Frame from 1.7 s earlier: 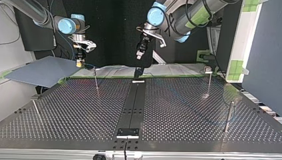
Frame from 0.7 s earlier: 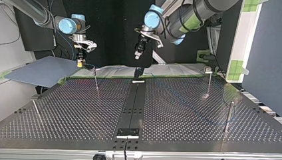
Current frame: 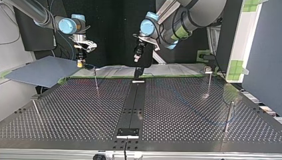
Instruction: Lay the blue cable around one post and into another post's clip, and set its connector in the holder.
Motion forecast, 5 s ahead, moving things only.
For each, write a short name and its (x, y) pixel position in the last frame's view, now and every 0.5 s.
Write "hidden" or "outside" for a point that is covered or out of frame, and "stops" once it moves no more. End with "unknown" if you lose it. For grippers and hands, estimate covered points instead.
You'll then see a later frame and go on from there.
robot's left gripper: (136, 59) (135, 64) (133, 63) (132, 64) (132, 65) (131, 69) stops

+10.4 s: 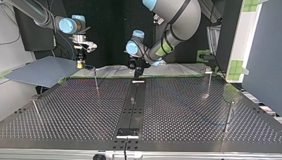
robot's left gripper: (130, 72) (131, 72) (132, 73) (131, 72) (129, 71) (125, 68) (118, 64) stops
robot's right gripper: (81, 65) (81, 65) (81, 65) (81, 65) (81, 65) (80, 62) (80, 59) (84, 60) (89, 59) (90, 56) (81, 54)

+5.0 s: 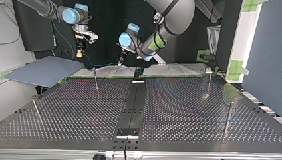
robot's left gripper: (119, 65) (119, 65) (114, 65) (113, 65) (114, 65) (115, 66) (115, 67) (116, 67) (119, 67) stops
robot's right gripper: (81, 54) (73, 53) (68, 54) (69, 56) (69, 61) (67, 62) (68, 63) (68, 63) (66, 64) (67, 64) (64, 64)

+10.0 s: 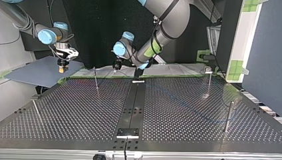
robot's left gripper: (115, 72) (115, 72) (115, 72) (115, 72) (114, 71) (108, 67) (101, 64) (101, 63) (102, 64) (105, 64) (107, 64)

